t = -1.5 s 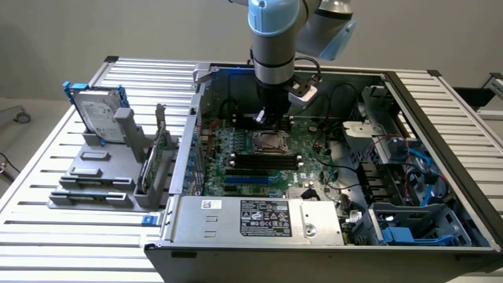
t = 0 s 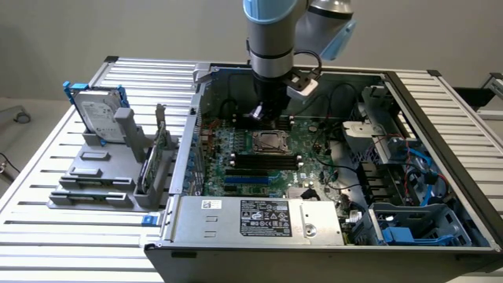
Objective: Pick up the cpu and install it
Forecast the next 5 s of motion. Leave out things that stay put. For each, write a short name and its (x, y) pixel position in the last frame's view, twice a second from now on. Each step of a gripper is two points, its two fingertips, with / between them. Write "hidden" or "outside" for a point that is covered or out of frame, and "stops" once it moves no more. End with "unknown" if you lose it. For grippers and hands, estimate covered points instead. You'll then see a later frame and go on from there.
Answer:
gripper: (274, 126)/(274, 126) (272, 128)/(272, 127) (271, 129)/(271, 129) (268, 130)/(269, 130) (266, 132)/(266, 132) (264, 135)/(264, 135) (262, 137)/(262, 137) (259, 139)/(259, 138) stops

